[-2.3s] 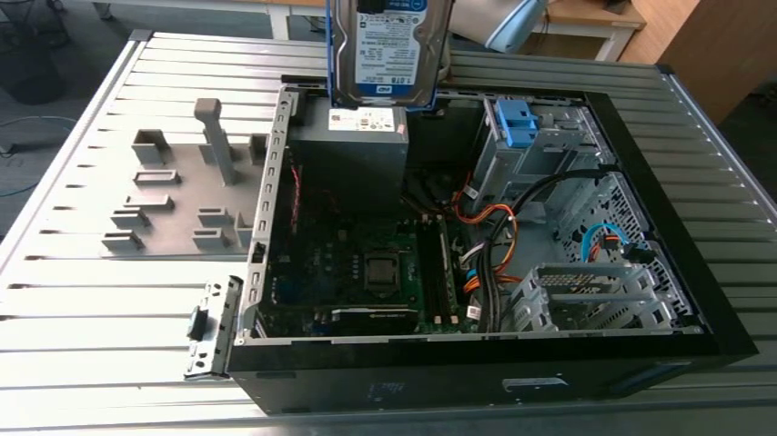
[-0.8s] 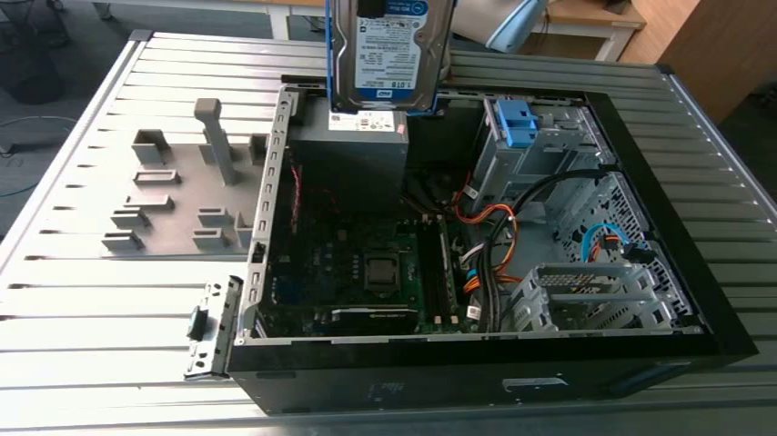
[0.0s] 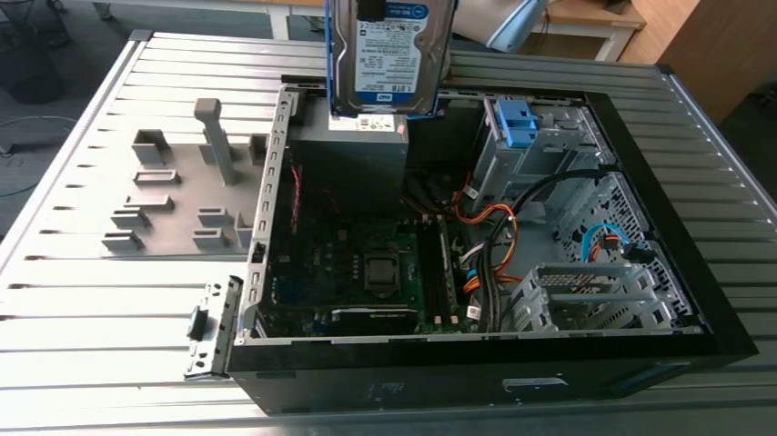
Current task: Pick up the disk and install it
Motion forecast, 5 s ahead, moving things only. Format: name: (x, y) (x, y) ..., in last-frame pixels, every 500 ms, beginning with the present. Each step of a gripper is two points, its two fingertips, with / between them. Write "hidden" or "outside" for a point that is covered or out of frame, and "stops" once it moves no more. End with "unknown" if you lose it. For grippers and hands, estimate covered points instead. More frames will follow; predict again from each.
hard disk in blue caddy: (390, 46) (390, 50) (390, 55) (391, 59) (391, 65) (392, 72) (392, 80) (393, 86) (393, 91) (394, 95) (394, 99)
black Robotiq gripper: (371, 19)/(371, 8) (371, 25)/(371, 13) (371, 30)/(371, 18) (371, 35)/(371, 23) (371, 44)/(371, 31) (371, 55)/(371, 40) (372, 64)/(372, 49) (373, 73)/(373, 57) (373, 79)/(373, 62) (373, 84)/(373, 67) (373, 89)/(373, 72)

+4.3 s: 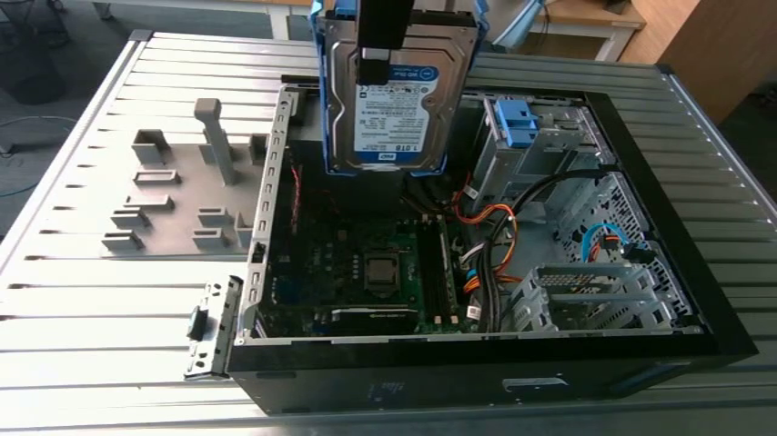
hard disk in blue caddy: (393, 93) (394, 97) (395, 102) (395, 106) (396, 110) (396, 114) (397, 119) (398, 126) (407, 133) (421, 140) (435, 148)
black Robotiq gripper: (373, 82)/(373, 65) (373, 87)/(373, 70) (373, 93)/(373, 75) (373, 98)/(373, 80) (373, 103)/(373, 85) (373, 108)/(373, 90) (373, 114)/(373, 95) (374, 123)/(374, 102) (383, 131)/(383, 110) (398, 140)/(398, 119) (413, 148)/(412, 127)

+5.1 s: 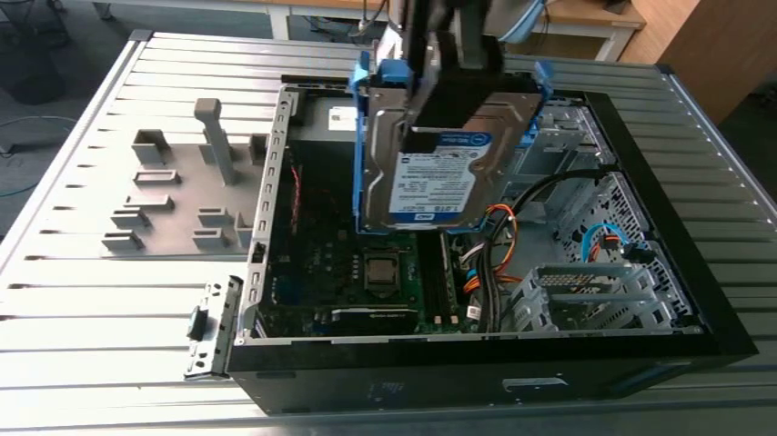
hard disk in blue caddy: (438, 149) (450, 154) (462, 159) (474, 164) (480, 170) (482, 178) (484, 185) (486, 192) (494, 202) (507, 212) (523, 218)
black Robotiq gripper: (416, 150)/(415, 128) (428, 157)/(426, 134) (440, 163)/(437, 140) (452, 169)/(448, 147) (458, 177)/(454, 154) (460, 186)/(456, 162) (461, 195)/(458, 171) (463, 204)/(460, 179) (471, 216)/(467, 189) (483, 226)/(478, 200) (500, 234)/(494, 207)

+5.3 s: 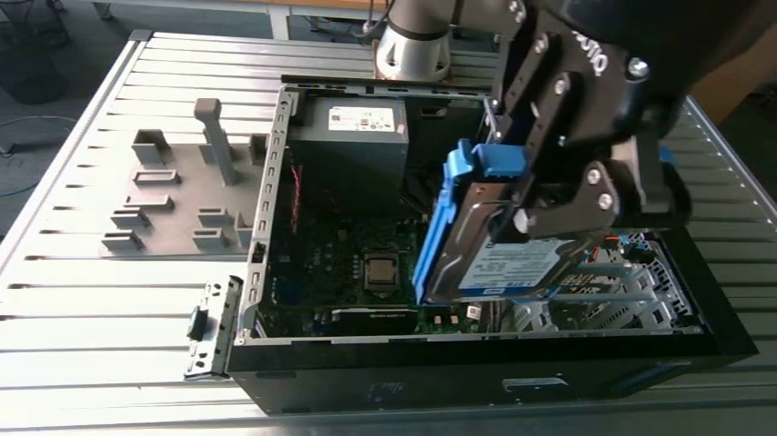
hard disk in blue caddy: (533, 222) (558, 224) (583, 225) (598, 228) (613, 230) (629, 231) (646, 229) (658, 227) (668, 225) (676, 222) (681, 220)
black Robotiq gripper: (510, 239)/(504, 211) (537, 240)/(529, 213) (562, 242)/(554, 214) (577, 245)/(568, 217) (594, 247)/(583, 219) (612, 248)/(600, 221) (629, 246)/(617, 218) (642, 244)/(629, 216) (653, 241)/(639, 214) (661, 238)/(648, 211) (667, 237)/(653, 210)

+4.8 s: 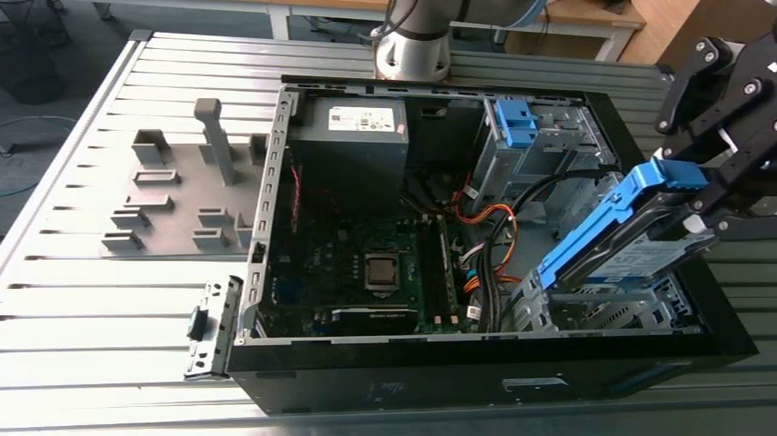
black Robotiq gripper: (665, 237)/(652, 211) (669, 236)/(656, 210) (670, 235)/(657, 208) (672, 234)/(659, 207) (673, 234)/(660, 207) (675, 234)/(661, 207) (672, 236)/(659, 209) (668, 239)/(655, 213) (663, 243)/(651, 216) (658, 246)/(646, 220) (653, 250)/(641, 224)

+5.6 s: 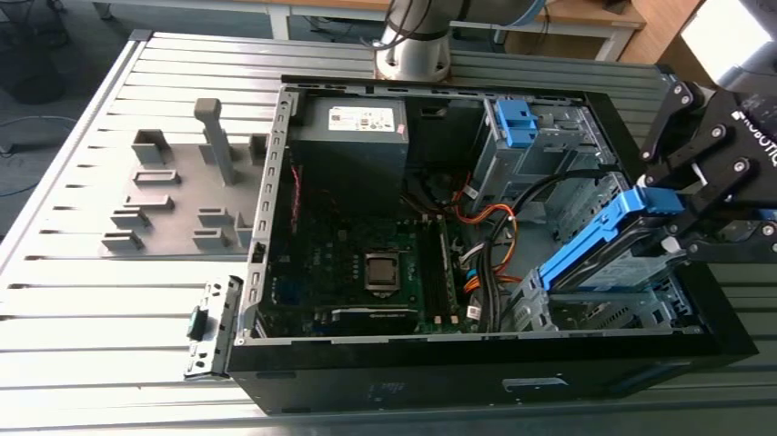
hard disk in blue caddy: (667, 234) (663, 236) (660, 238) (659, 239) (649, 246) (625, 262) (601, 278) (578, 294) stops
black Robotiq gripper: (647, 254)/(635, 229) (643, 258)/(632, 232) (639, 261)/(628, 235) (637, 262)/(626, 237) (636, 262)/(626, 239) (635, 260)/(626, 240) (635, 258)/(627, 240) (634, 256)/(628, 241) stops

